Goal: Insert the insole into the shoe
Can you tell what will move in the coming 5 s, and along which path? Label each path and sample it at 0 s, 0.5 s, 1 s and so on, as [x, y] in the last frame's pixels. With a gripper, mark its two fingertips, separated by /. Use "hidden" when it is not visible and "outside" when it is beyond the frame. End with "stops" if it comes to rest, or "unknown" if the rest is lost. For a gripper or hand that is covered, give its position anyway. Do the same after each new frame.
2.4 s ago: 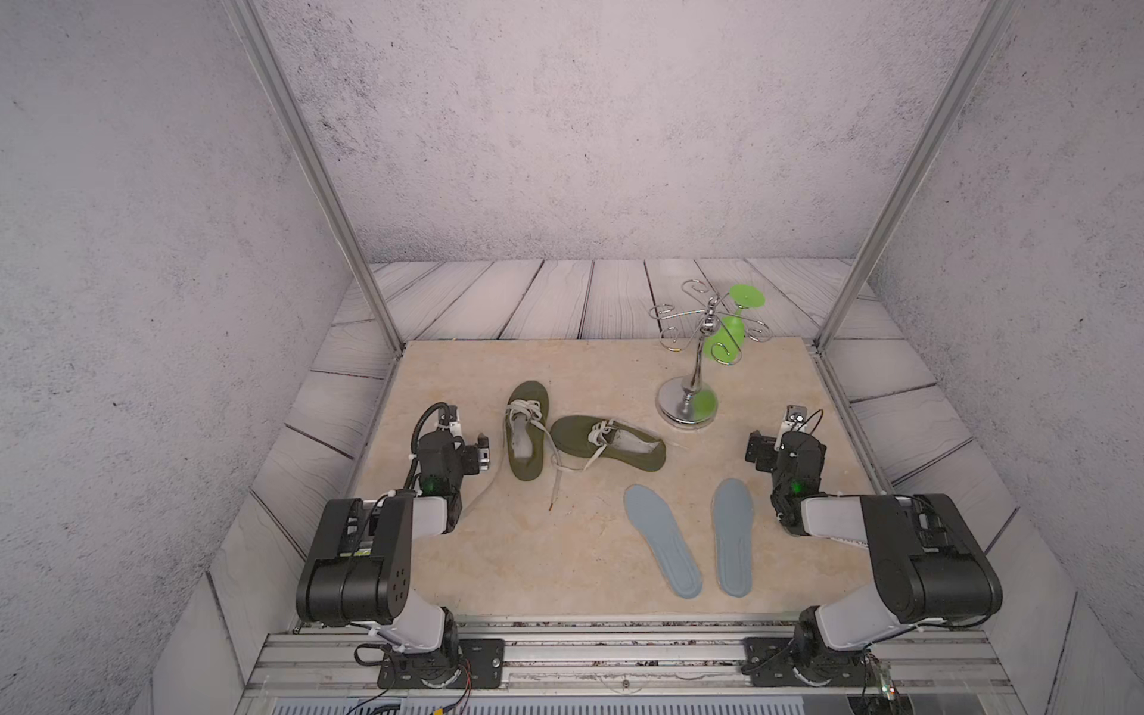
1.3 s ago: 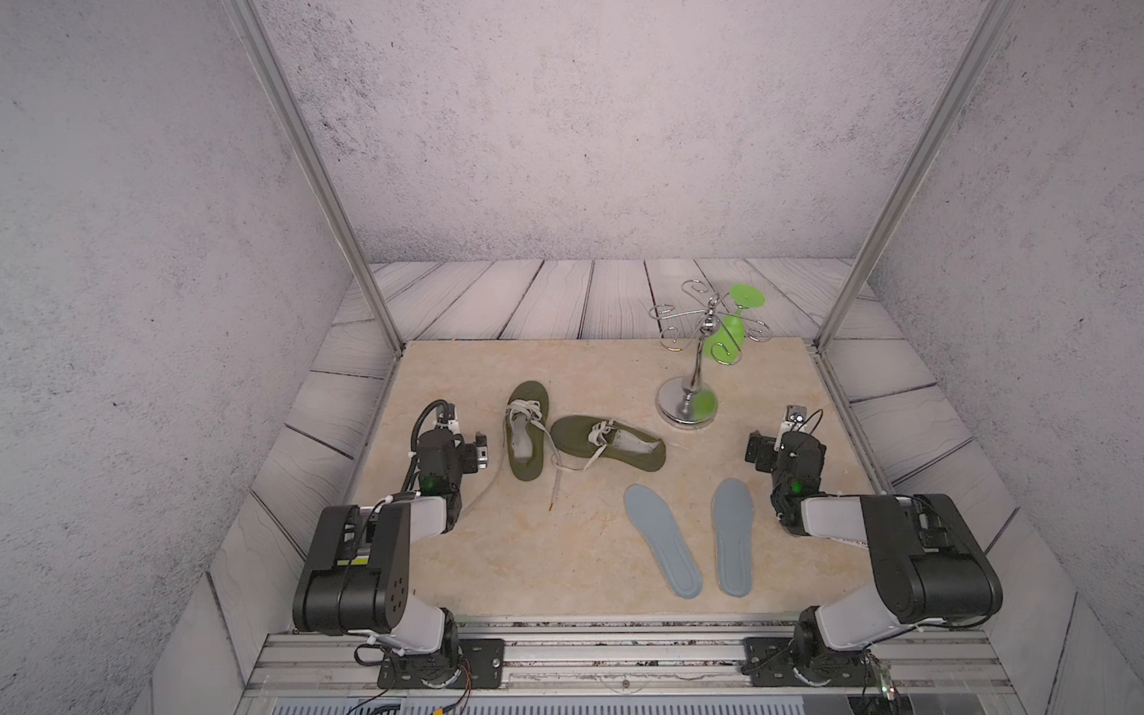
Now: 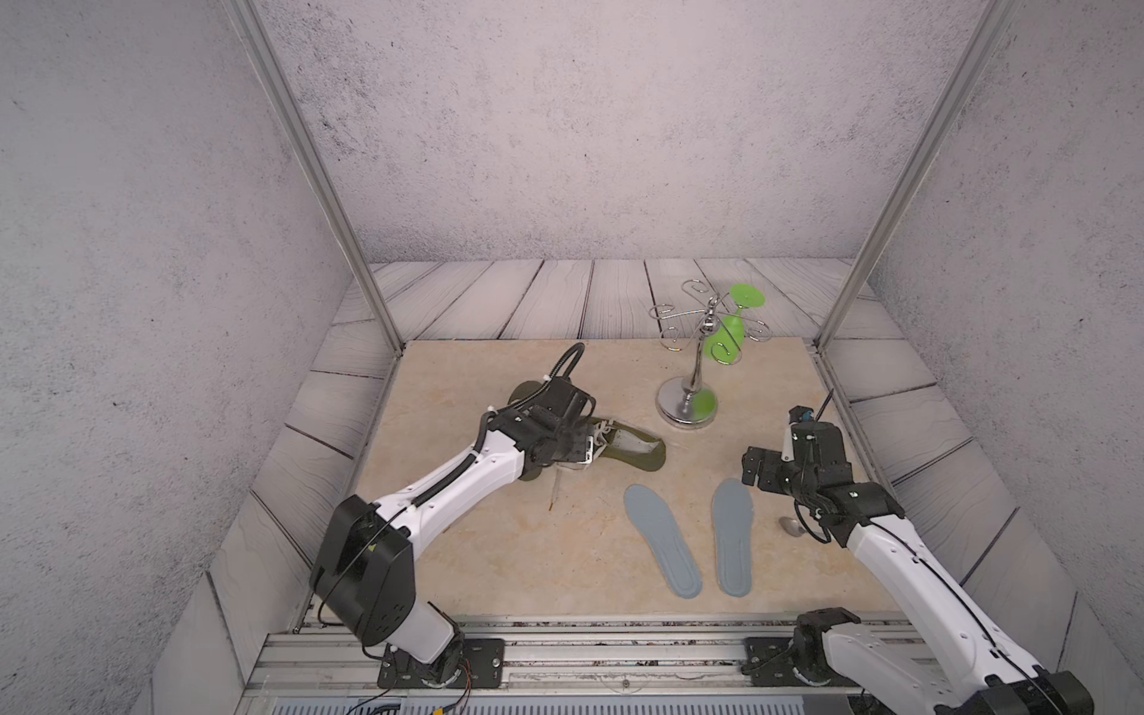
olive green lace-up shoe: [608, 443] [608, 443] [608, 443] [611, 442] [614, 441] [616, 434] [611, 403] [629, 388] stops
robot's left gripper: [553, 442]/[587, 443] [591, 447]/[621, 442] [612, 452]/[630, 434] [623, 467]/[636, 448] [607, 462]/[616, 446] [618, 430]/[618, 430] [589, 397]/[589, 397] [615, 391]/[622, 388] [577, 362]/[596, 356] [512, 424]/[527, 423] [506, 444]/[520, 444]
robot's right gripper: [747, 459]/[795, 468] [743, 463]/[791, 470] [744, 463]/[793, 470] [744, 463]/[793, 469] [744, 463]/[793, 469] [744, 463]/[793, 470] [743, 466]/[791, 472] [741, 468]/[789, 473] [742, 473]/[790, 478] stops

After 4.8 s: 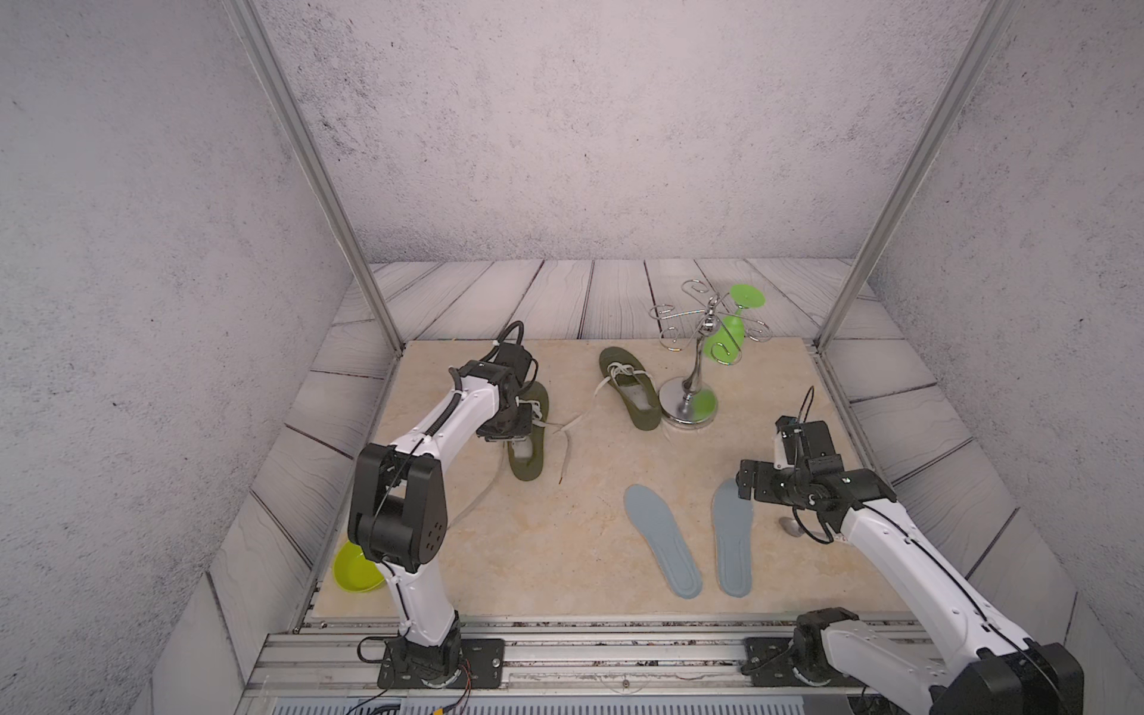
olive green lace-up shoe: [527, 431] [528, 442] [529, 453] [533, 465] [540, 477] [542, 480] [542, 481] [545, 481] [549, 481] stops
robot's left gripper: [502, 437]/[517, 436] [513, 449]/[514, 449] [513, 460]/[514, 460] [523, 492]/[523, 492] [534, 502]/[535, 502] stops
robot's right gripper: [739, 479]/[788, 485] [735, 484]/[783, 489] [707, 483]/[754, 483] [660, 473]/[707, 466] [573, 482]/[617, 468] [547, 497]/[589, 482] [552, 482]/[595, 465] [565, 481]/[595, 467] [573, 488]/[582, 483] stops

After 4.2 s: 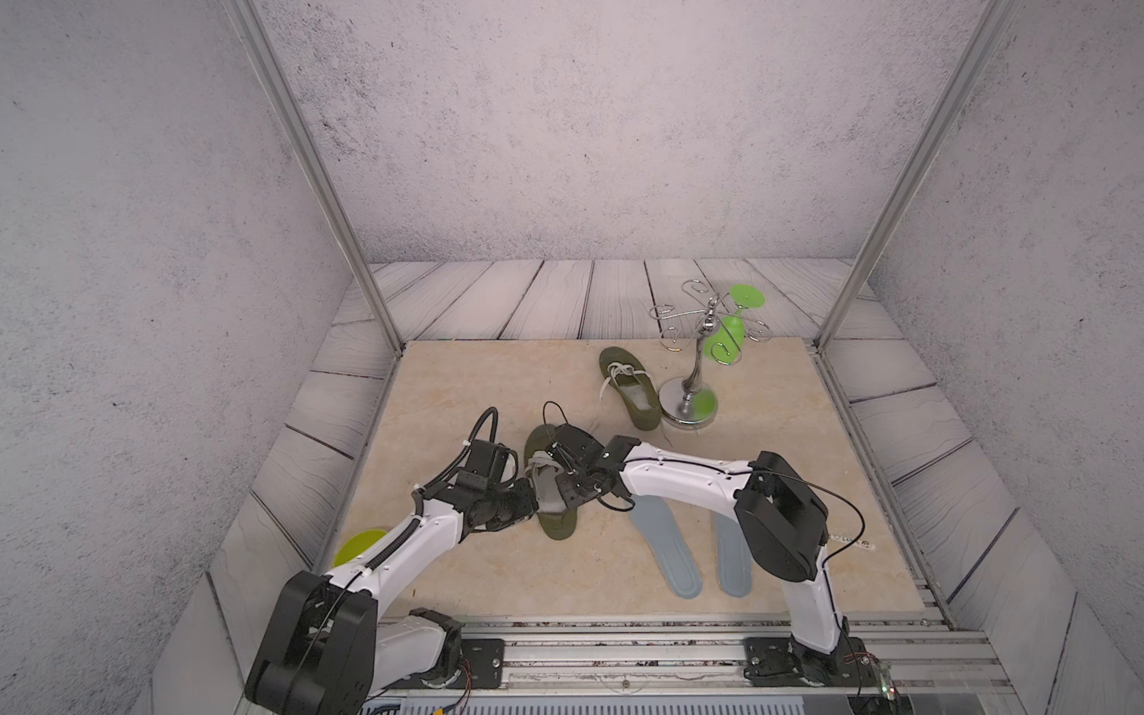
blue-grey insole: [733, 534] [733, 534] [733, 534] [733, 534] [733, 534] [733, 534] [733, 534] [728, 523] [723, 511] [719, 499] [661, 473]
robot's left gripper: [535, 506]/[535, 506] [535, 509]/[536, 508] [536, 511]/[537, 511] [541, 502]/[545, 500] [527, 500]/[540, 494] [532, 488]/[548, 482] [559, 482]/[575, 478] [568, 485]/[583, 481] [573, 482]/[588, 478] [589, 483]/[604, 479] [605, 466]/[622, 463]
robot's right gripper: [574, 487]/[577, 485] [572, 487]/[573, 487] [575, 486]/[576, 486] [562, 478]/[578, 473] [604, 475]/[627, 466] [700, 500]/[730, 499] [743, 532]/[767, 544] [739, 542]/[754, 550] [736, 542]/[737, 542] [729, 507]/[730, 508] [671, 479]/[672, 479]

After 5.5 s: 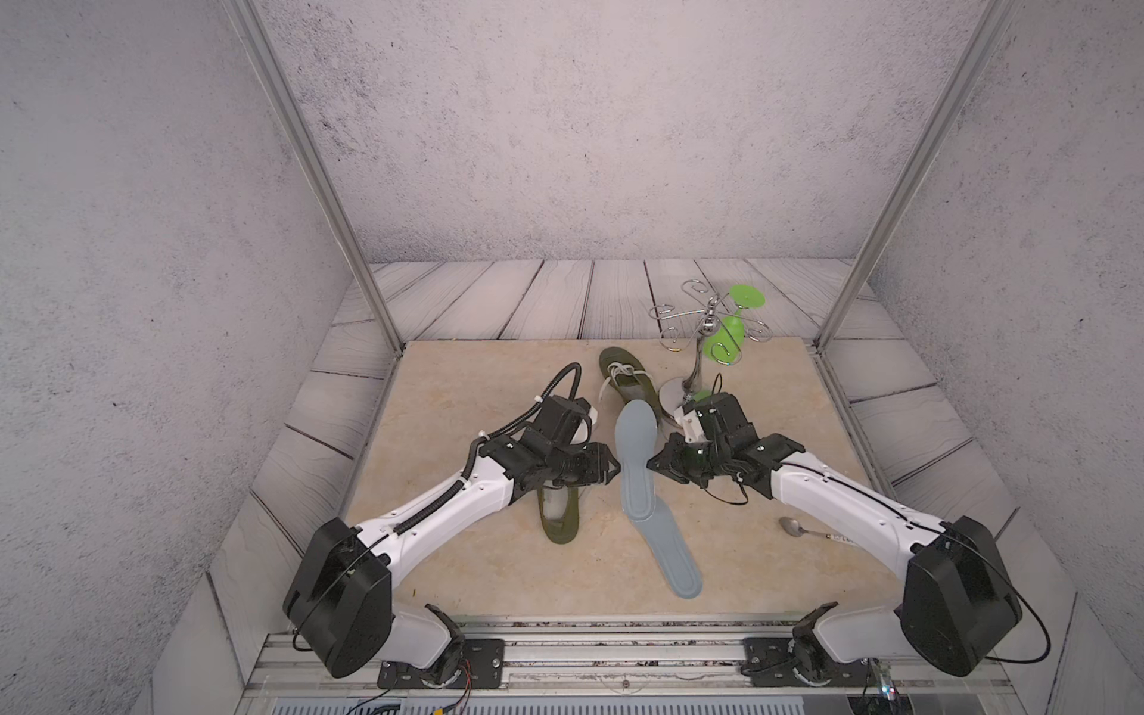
blue-grey insole: [636, 459] [623, 468] [619, 470] [616, 466] [617, 471] [620, 462] [620, 463] [621, 464] [622, 465] [627, 467] [635, 472]
robot's left gripper: [601, 470]/[619, 467] [590, 464]/[608, 461] [597, 453]/[608, 450] [601, 446]/[602, 446] [591, 458]/[592, 457] [597, 449]/[598, 448] [598, 449]/[598, 448] [598, 454]/[598, 453] [597, 456]/[597, 455] [596, 464]/[600, 449] [570, 437]/[583, 428]
robot's right gripper: [648, 465]/[649, 465] [637, 471]/[637, 471] [629, 475]/[630, 475] [621, 465]/[656, 467] [625, 464]/[664, 447] [614, 470]/[653, 451] [604, 484]/[644, 464] [604, 486]/[640, 468] [608, 477]/[629, 467] [618, 479]/[628, 474] [628, 485]/[637, 480]

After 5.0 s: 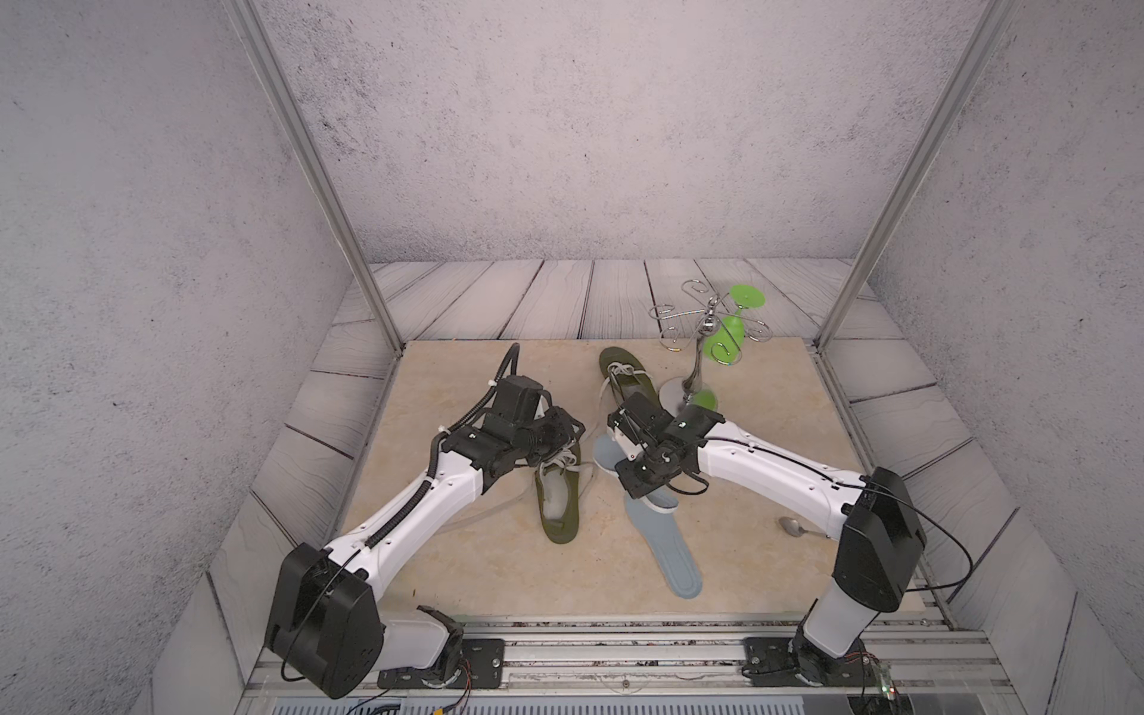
blue-grey insole: [635, 472] [663, 474] [671, 467] stops
robot's left gripper: [570, 437]/[583, 428] [555, 459]/[561, 462] [545, 480]/[551, 489] [547, 476]/[553, 487] [546, 471]/[551, 481] [542, 470]/[546, 478] [547, 467]/[551, 476] [550, 459]/[550, 460] [555, 457]/[558, 462] [557, 461]/[561, 469] [554, 457]/[554, 457]
robot's right gripper: [628, 485]/[637, 480] [656, 486]/[665, 482] [665, 481]/[673, 478] stops

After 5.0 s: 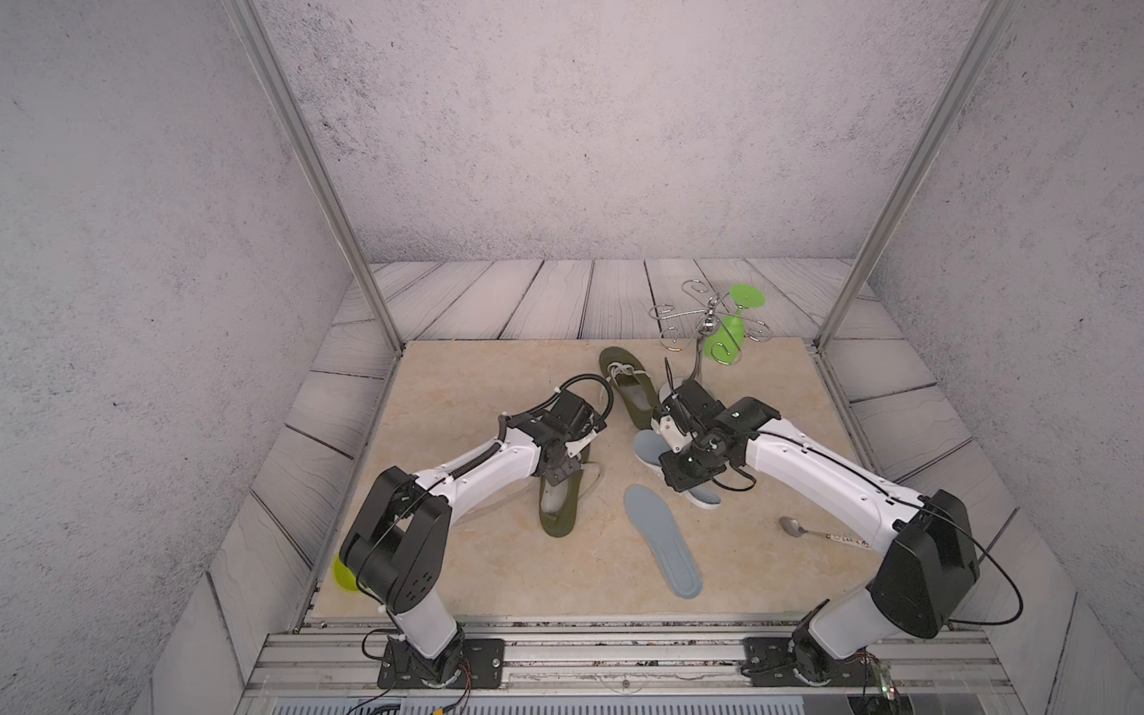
olive green lace-up shoe: [565, 477] [558, 463] [509, 470] [520, 495] [530, 504] [526, 504] [538, 499] [555, 496] stops
blue-grey insole: [677, 467] [679, 456] [674, 458] [672, 456] [671, 456] [663, 461] [646, 472] [626, 492] [615, 506] [606, 509] [602, 504]
robot's left gripper: [554, 457]/[554, 457] [543, 442]/[544, 443] [500, 459]/[501, 460] [510, 480]/[511, 480] [506, 497]/[507, 497] [526, 494]/[526, 494] [531, 492]/[532, 492] [546, 485]/[547, 484] stops
robot's right gripper: [668, 482]/[676, 478] [672, 470]/[680, 467] [667, 470]/[675, 467] [666, 469]/[673, 466] [665, 468]/[672, 466] [656, 479]/[663, 476] [637, 488]/[643, 485] [621, 513]/[627, 509] [610, 522]/[615, 518] [603, 526]/[608, 523] [603, 516]/[608, 512]

